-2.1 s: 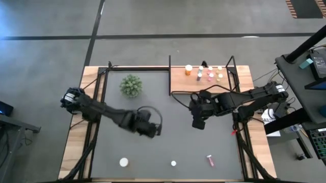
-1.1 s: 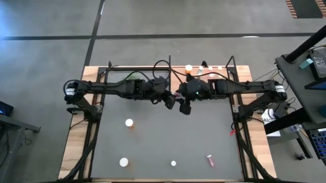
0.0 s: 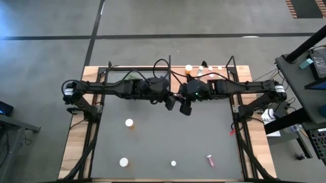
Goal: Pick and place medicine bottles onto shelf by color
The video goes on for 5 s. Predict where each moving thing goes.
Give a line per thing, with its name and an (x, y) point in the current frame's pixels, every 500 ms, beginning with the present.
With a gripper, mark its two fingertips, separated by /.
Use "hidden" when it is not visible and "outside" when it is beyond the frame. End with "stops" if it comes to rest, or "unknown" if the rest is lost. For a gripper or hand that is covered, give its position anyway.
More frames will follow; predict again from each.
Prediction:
purple bottle with white cap: (178, 95) (178, 95) (182, 90) (187, 84) (189, 79) (188, 78) (187, 77) (185, 77) (182, 77) (181, 78) (180, 90)
robot's left gripper: (176, 96)/(179, 98) (176, 96)/(179, 99) (175, 95)/(180, 100) (176, 92)/(181, 97) (177, 91)/(182, 96) (181, 84)/(186, 91) (179, 73)/(185, 78) (180, 71)/(186, 77) (182, 73)/(185, 77) (182, 73)/(185, 76) (184, 84)/(186, 87)
robot's right gripper: (175, 98)/(177, 94) (175, 97)/(176, 94) (177, 97)/(177, 95) (182, 94)/(182, 92) (187, 84)/(188, 82) (185, 83)/(186, 81) (179, 80)/(180, 78) (176, 78)/(177, 76) (173, 79)/(174, 77) (173, 81)/(175, 78) (189, 92)/(191, 86)

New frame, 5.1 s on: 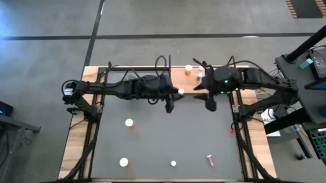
purple bottle with white cap: (180, 95) (180, 106) (180, 117) (180, 122) stops
robot's left gripper: (183, 92)/(184, 95) (184, 115)/(183, 118) (185, 118)/(183, 121) (183, 122)/(181, 125) (184, 121)/(182, 123) (184, 120)/(182, 123) (183, 123)/(181, 126) stops
robot's right gripper: (193, 98)/(193, 91) (190, 114)/(187, 107) (186, 122)/(182, 115) (182, 123)/(178, 117) (185, 123)/(181, 116) (189, 130)/(184, 124) (185, 124)/(180, 117) (184, 125)/(177, 114) (180, 126)/(174, 117) (180, 125)/(175, 118) (180, 124)/(177, 119)

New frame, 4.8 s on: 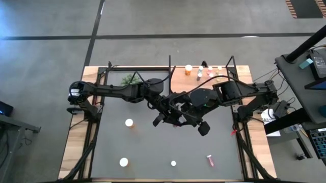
purple bottle with white cap: (179, 123) (179, 122) (189, 118) (198, 103) hidden (200, 81) (200, 82) (200, 82) hidden hidden hidden
robot's left gripper: (183, 123)/(181, 126) (184, 122)/(182, 125) (184, 113)/(181, 117) (179, 110)/(176, 114) (172, 112)/(168, 115) (172, 98)/(170, 100) (174, 85)/(172, 88) (174, 83)/(173, 86) stops
robot's right gripper: (180, 124)/(177, 119) (181, 123)/(178, 119) (190, 121)/(187, 117) (199, 105)/(198, 101) (200, 90)/(202, 87) (200, 86)/(202, 84) (198, 84)/(200, 82) (200, 86)/(202, 84) (200, 86)/(202, 84) (199, 86)/(202, 82) (202, 80)/(205, 75)

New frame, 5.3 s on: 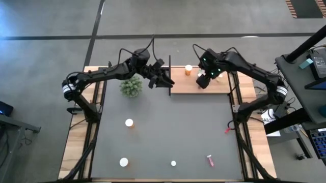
yellow bottle with white cap: (174, 164) (174, 164) (174, 164) (174, 164) (174, 164) (174, 164) (174, 164) (174, 164) (174, 164) (182, 141) (188, 124)
robot's left gripper: (174, 84)/(173, 86) (173, 92)/(171, 95) (172, 115)/(169, 119) (174, 137)/(170, 142) (173, 137)/(170, 143) (172, 135)/(168, 141) (171, 135)/(168, 141) (171, 135)/(168, 141) (171, 135)/(168, 141) (172, 133)/(169, 139) (175, 113)/(173, 119)
robot's right gripper: (201, 81)/(205, 77) (198, 103)/(201, 99) (196, 129)/(197, 122) (194, 157)/(191, 150) (181, 162)/(177, 155) (174, 168)/(171, 161) (173, 167)/(169, 161) (175, 164)/(172, 159) (175, 164)/(173, 160) (179, 151)/(178, 147) (190, 118)/(191, 115)

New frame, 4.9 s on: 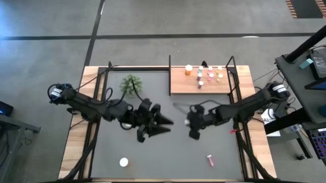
robot's left gripper: (174, 122)/(171, 128) (166, 67)/(167, 73) (159, 50)/(161, 54) (157, 46)/(159, 50) (156, 44)/(158, 48) (156, 45)/(159, 48) (156, 45)/(159, 48) (156, 45)/(159, 48) (156, 45)/(159, 49) (156, 47)/(159, 50) (157, 51)/(158, 56)
robot's right gripper: (186, 125)/(187, 122) (203, 102)/(206, 101) (214, 90)/(217, 91) (222, 88)/(225, 89) (222, 86)/(225, 87) (219, 84)/(222, 85) (219, 84)/(222, 85) (219, 85)/(222, 86) (217, 86)/(222, 87) (216, 85)/(223, 87) (214, 89)/(222, 89)

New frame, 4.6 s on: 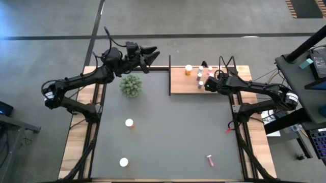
pink bottle with white cap: (210, 161) (210, 161) (210, 161) (210, 161) (210, 161) (210, 161) (210, 161) (210, 161) (207, 164) hidden (188, 92)
robot's left gripper: (157, 47)/(159, 51) (157, 52)/(158, 57) (159, 59)/(158, 63) (159, 62)/(158, 66) (163, 86)/(159, 90) (160, 111)/(154, 115) (159, 115)/(153, 120) (164, 119)/(159, 124) (167, 121)/(163, 125) (173, 121)/(169, 126) (175, 104)/(172, 111)
robot's right gripper: (216, 86)/(223, 86) (213, 90)/(220, 90) (208, 108)/(216, 107) (213, 135)/(220, 133) (210, 145)/(216, 141) (206, 158)/(213, 153) (208, 160)/(214, 156) (207, 162)/(211, 159) (204, 165)/(207, 162) (193, 135)/(195, 133) (186, 95)/(189, 93)

